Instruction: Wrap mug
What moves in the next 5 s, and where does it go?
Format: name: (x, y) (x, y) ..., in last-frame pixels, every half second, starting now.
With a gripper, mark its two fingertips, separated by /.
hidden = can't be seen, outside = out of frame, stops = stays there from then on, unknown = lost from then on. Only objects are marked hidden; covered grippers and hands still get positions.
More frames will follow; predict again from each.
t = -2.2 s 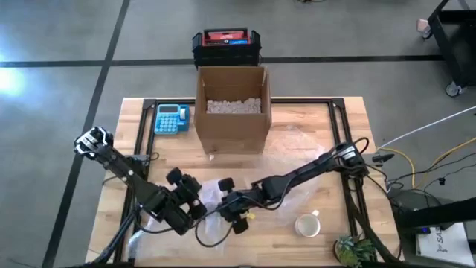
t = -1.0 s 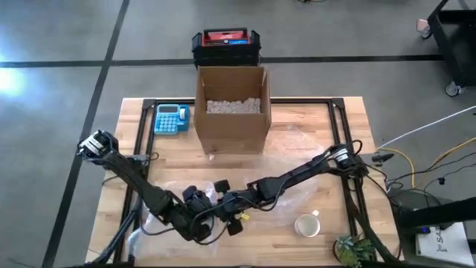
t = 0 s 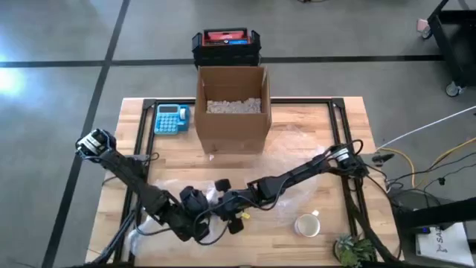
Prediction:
bubble wrap sheet: (181, 217) (181, 217) (181, 217) (181, 217) (180, 218) (180, 219) (179, 219) (179, 219) (179, 219) (183, 220) (191, 220)
left gripper: (204, 196)/(210, 204) (203, 194)/(210, 203) (203, 192)/(210, 203) (202, 191)/(210, 203) (190, 187)/(199, 200) (178, 184)/(189, 197) (164, 187)/(176, 201) (155, 201)/(166, 212) (155, 209)/(161, 215) (173, 204)/(176, 207) (193, 202)/(195, 205)

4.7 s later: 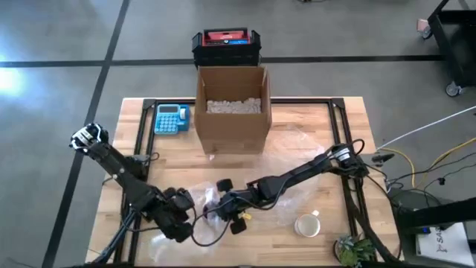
bubble wrap sheet: (186, 221) (195, 220) (202, 221) (208, 223) (208, 223) (208, 223) (207, 225) (204, 227) (203, 227) (204, 226) (207, 224)
left gripper: (184, 199)/(187, 203) (199, 203)/(201, 206) (206, 205)/(207, 208) (211, 207)/(213, 210) (211, 207)/(212, 210) (210, 208)/(211, 211) (209, 204)/(212, 211) (205, 198)/(212, 209) (194, 196)/(203, 210) (182, 210)/(190, 225) (197, 214)/(202, 226)

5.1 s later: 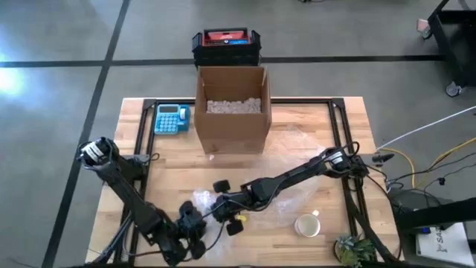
bubble wrap sheet: (207, 223) (210, 220) (210, 220) (210, 218) (210, 217) (212, 217) (213, 217) (214, 217) stops
left gripper: (201, 214)/(206, 225) (210, 211)/(211, 214) (210, 211)/(212, 214) (203, 204)/(205, 207) (205, 198)/(207, 201) (213, 208)/(215, 211) (213, 208)/(215, 211) (208, 193)/(209, 196) (208, 187)/(209, 193) (216, 195)/(217, 208) (217, 199)/(218, 211)
right gripper: (210, 208)/(211, 211) (212, 203)/(214, 213) (210, 212)/(214, 222) (210, 212)/(212, 217) (210, 211)/(211, 214) (211, 210)/(213, 217) stops

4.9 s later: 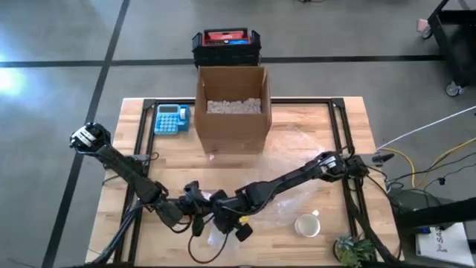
bubble wrap sheet: (216, 218) (218, 220) (218, 220) (219, 220) (221, 220) (222, 220) (224, 221) stops
left gripper: (216, 197)/(217, 211) (219, 207)/(219, 213) stops
right gripper: (213, 216)/(214, 219) (213, 216)/(214, 219) (211, 213)/(214, 221) (210, 210)/(213, 220) (209, 208)/(212, 218) (208, 205)/(211, 217) (209, 205)/(212, 217) (209, 205)/(213, 217) (211, 204)/(215, 216) (217, 203)/(223, 216) (219, 219)/(225, 229)

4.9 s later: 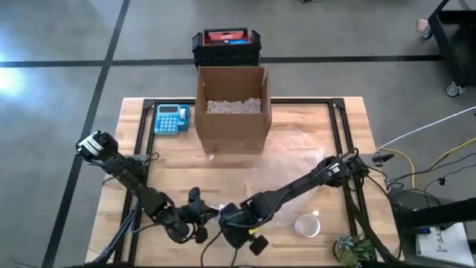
bubble wrap sheet: (228, 220) (223, 216) (222, 214) (221, 213) (220, 212) (219, 210) (218, 208) stops
right gripper: (220, 220)/(227, 232) (215, 215)/(217, 220) (214, 215)/(215, 218) (214, 211)/(216, 217) (215, 207)/(217, 214) (213, 206)/(215, 210) (214, 205)/(217, 213) (213, 206)/(215, 212) (214, 204)/(217, 211) (217, 201)/(220, 211) (210, 202)/(212, 209)

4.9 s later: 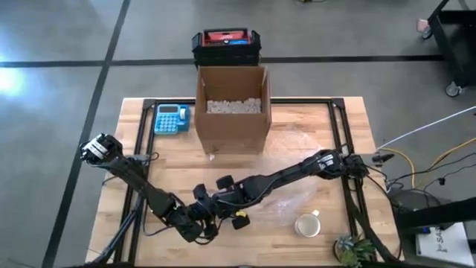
right gripper: (209, 201)/(211, 208) (213, 206)/(216, 213) (215, 207)/(219, 215) (213, 197)/(217, 207) stops

